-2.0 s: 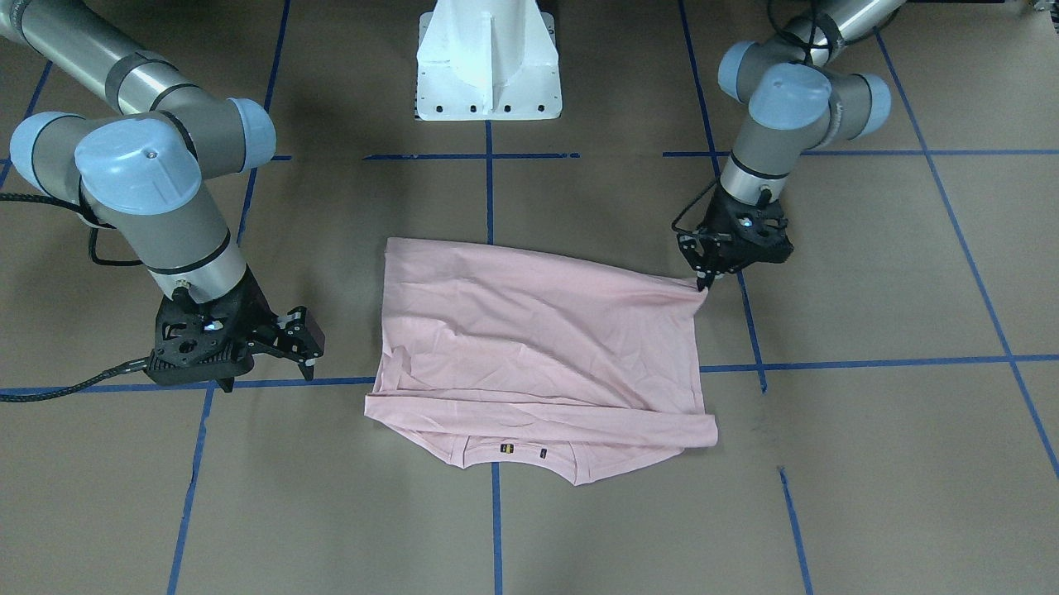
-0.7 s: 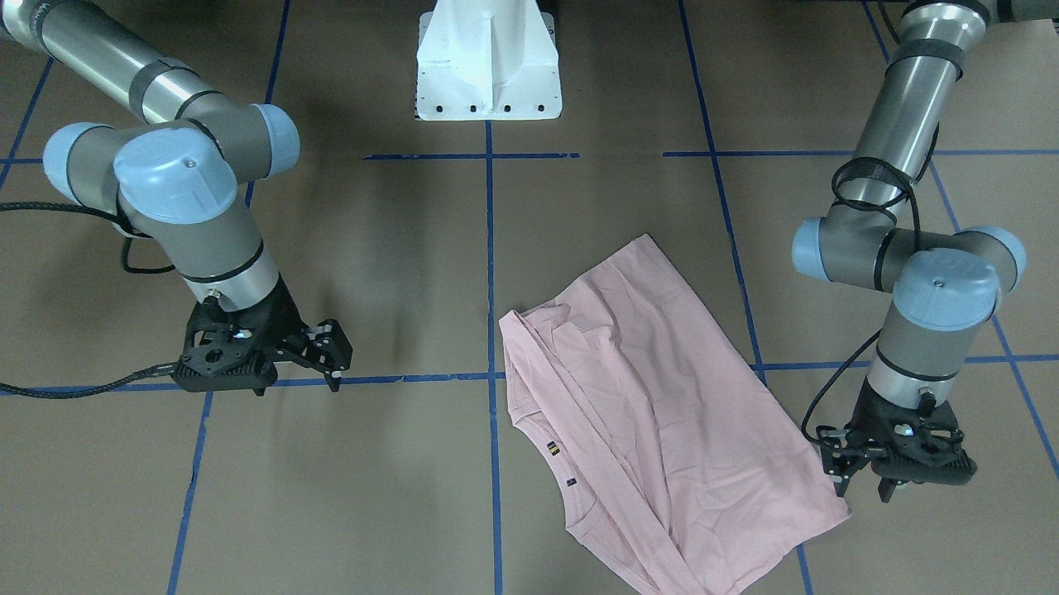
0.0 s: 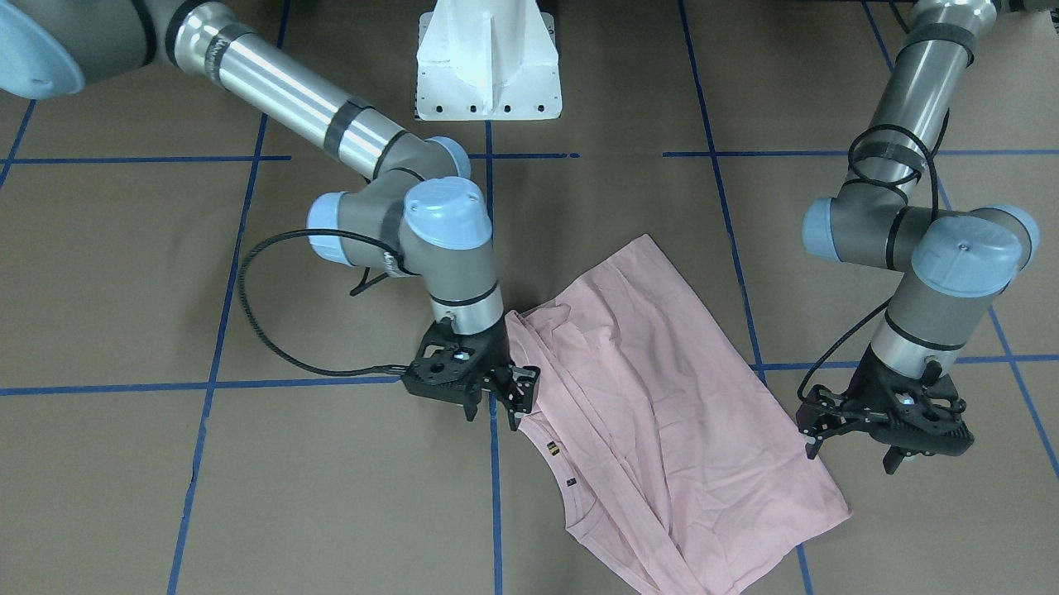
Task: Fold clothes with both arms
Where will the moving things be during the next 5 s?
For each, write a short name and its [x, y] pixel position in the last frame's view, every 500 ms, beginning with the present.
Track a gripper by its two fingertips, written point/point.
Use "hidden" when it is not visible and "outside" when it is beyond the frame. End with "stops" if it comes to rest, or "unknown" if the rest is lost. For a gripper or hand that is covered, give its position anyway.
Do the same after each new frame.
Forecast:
pink shirt: [662, 425] [662, 425] [662, 425] [662, 425] [662, 425] [662, 425] [657, 422] [594, 394] [531, 365] [511, 355] [503, 350]
robot's right gripper: [514, 428]/[472, 419] [533, 423]/[497, 414] [530, 413]/[500, 405] [529, 408]/[500, 401] [526, 406]/[506, 401] [518, 403]/[504, 400] [510, 398]/[509, 398] [463, 354]/[462, 354] [408, 284]/[408, 284] [395, 257]/[383, 256] [424, 223]/[370, 224]

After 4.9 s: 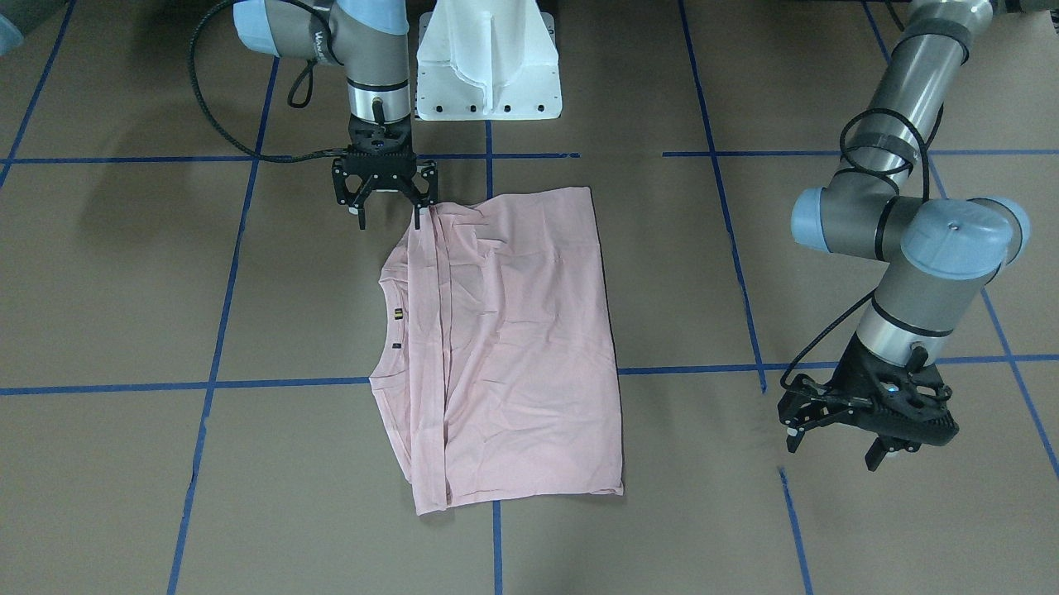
robot's right gripper: [418, 227]/[367, 227] [446, 199]/[398, 206] [429, 205]/[411, 209] [414, 211]/[414, 211] [398, 205]/[396, 205] [412, 194]/[377, 199] [428, 214]/[375, 222] [426, 219]/[373, 227] [408, 225]/[355, 231] [366, 237]/[311, 240] [377, 232]/[321, 235]

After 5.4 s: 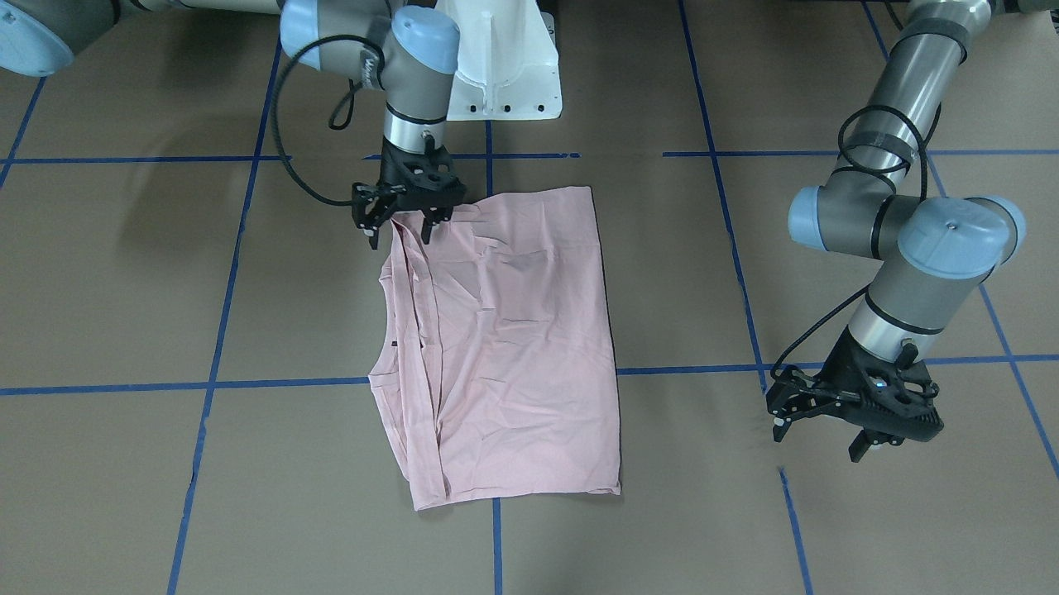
robot's left gripper: [849, 457]/[779, 438] [850, 457]/[779, 438] [850, 457]/[779, 438] [850, 457]/[779, 438] [849, 457]/[779, 438] [849, 457]/[778, 437] [824, 439]/[755, 421] [676, 313]/[618, 300] [599, 221]/[557, 218] [590, 206]/[559, 206] [590, 197]/[559, 198]
robot's right gripper: [425, 243]/[375, 248] [434, 252]/[402, 256] [423, 252]/[410, 254] [412, 251]/[412, 251] [382, 248]/[382, 248] [385, 242]/[357, 245] [418, 253]/[358, 263] [424, 236]/[366, 242] [425, 216]/[381, 215] stops

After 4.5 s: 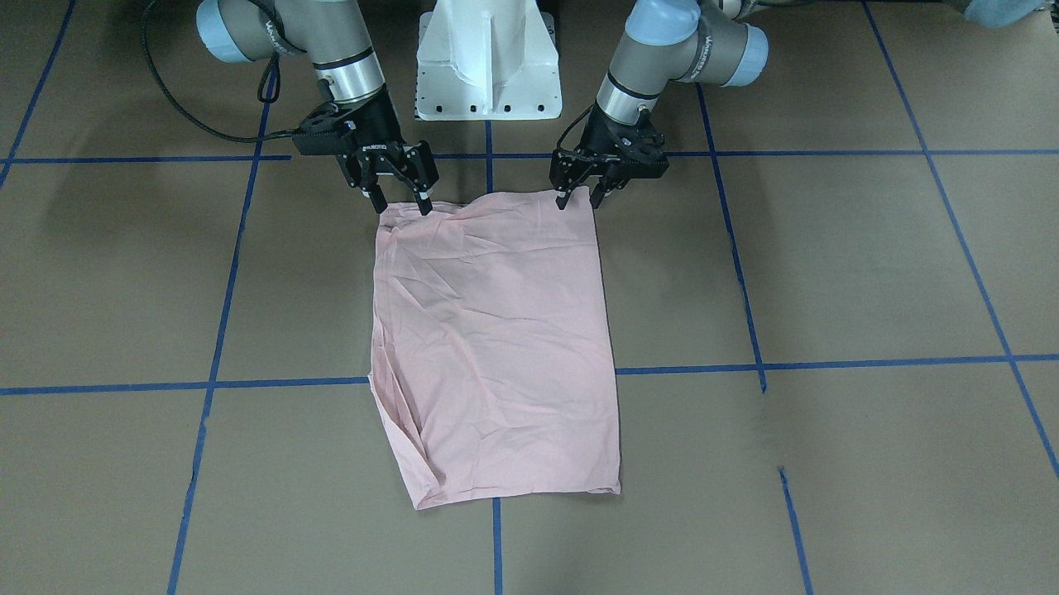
robot's left gripper: [590, 205]/[559, 206] [590, 197]/[559, 198] [589, 196]/[561, 196] [587, 196]/[563, 197] [574, 196]/[570, 197] [569, 194]/[567, 194] stops
robot's right gripper: [427, 215]/[385, 213] [426, 214]/[384, 212] [427, 213]/[385, 211] [428, 213]/[385, 211] [431, 210]/[389, 208] [439, 206]/[405, 201] [432, 215]/[404, 206] [437, 222]/[407, 210] [439, 221]/[411, 210] [440, 220]/[413, 210] [426, 218]/[423, 216]

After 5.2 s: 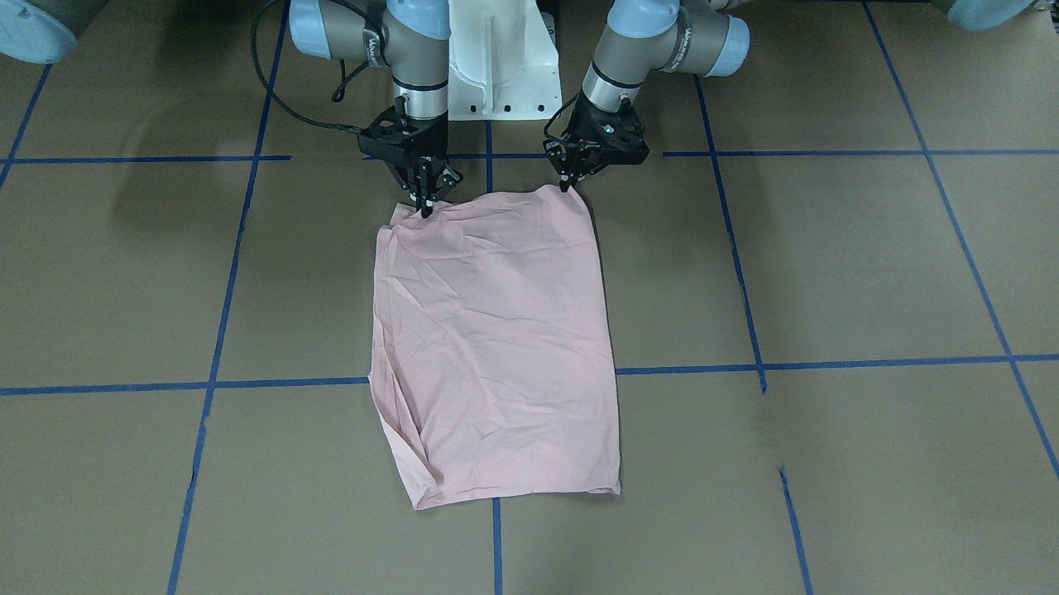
pink shirt: [496, 345] [496, 295] [500, 281] [505, 291] [510, 301] stops
robot's left gripper: [564, 192]/[563, 192] [567, 156]/[566, 156] [579, 76]/[577, 75] [590, 147]/[588, 147] [612, 235]/[610, 235] [613, 296]/[612, 296] [620, 314]/[617, 314] [676, 324]/[623, 318] [691, 325]/[630, 316] [689, 321]/[628, 311] [682, 318]/[621, 310]
robot's right gripper: [426, 217]/[423, 216] [427, 188]/[425, 187] [415, 123]/[412, 122] [423, 174]/[420, 174] [437, 263]/[434, 262] [453, 333]/[451, 332] [448, 349]/[444, 347] [479, 340]/[436, 331] [508, 308]/[449, 305] [452, 375]/[391, 369] [373, 446]/[303, 439]

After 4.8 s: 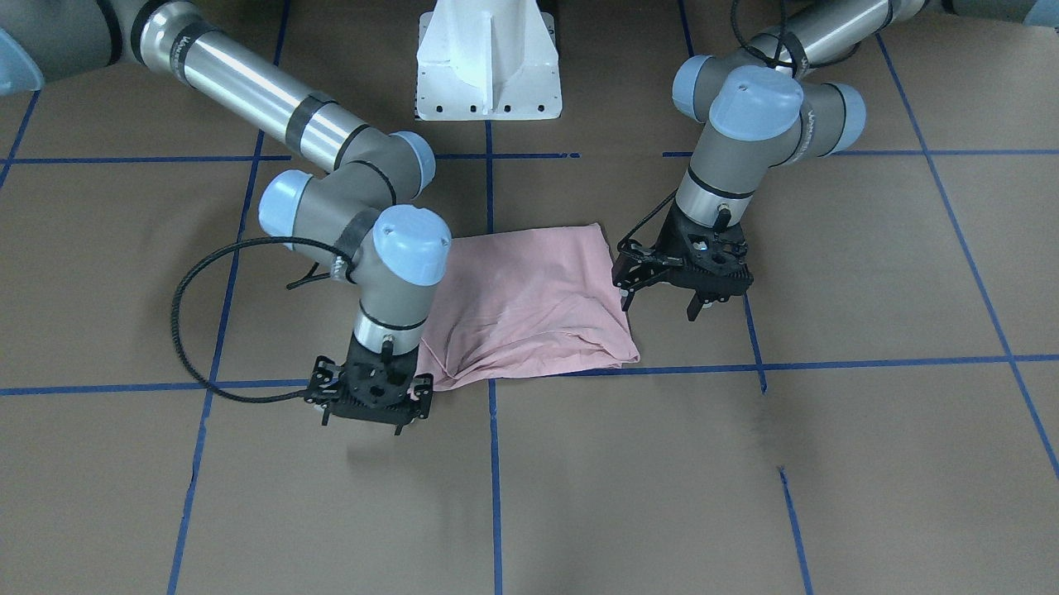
robot's left gripper: [686, 318]/[625, 309] [661, 319]/[602, 315] [660, 331]/[604, 329] [730, 378]/[668, 372] [803, 391]/[734, 380] [998, 343]/[910, 324] outside outside outside stops
robot's right gripper: [396, 429]/[330, 421] [378, 437]/[305, 435] [375, 428]/[302, 427] [366, 424]/[292, 424] [345, 421]/[272, 424] [147, 411]/[61, 428] outside outside outside outside outside

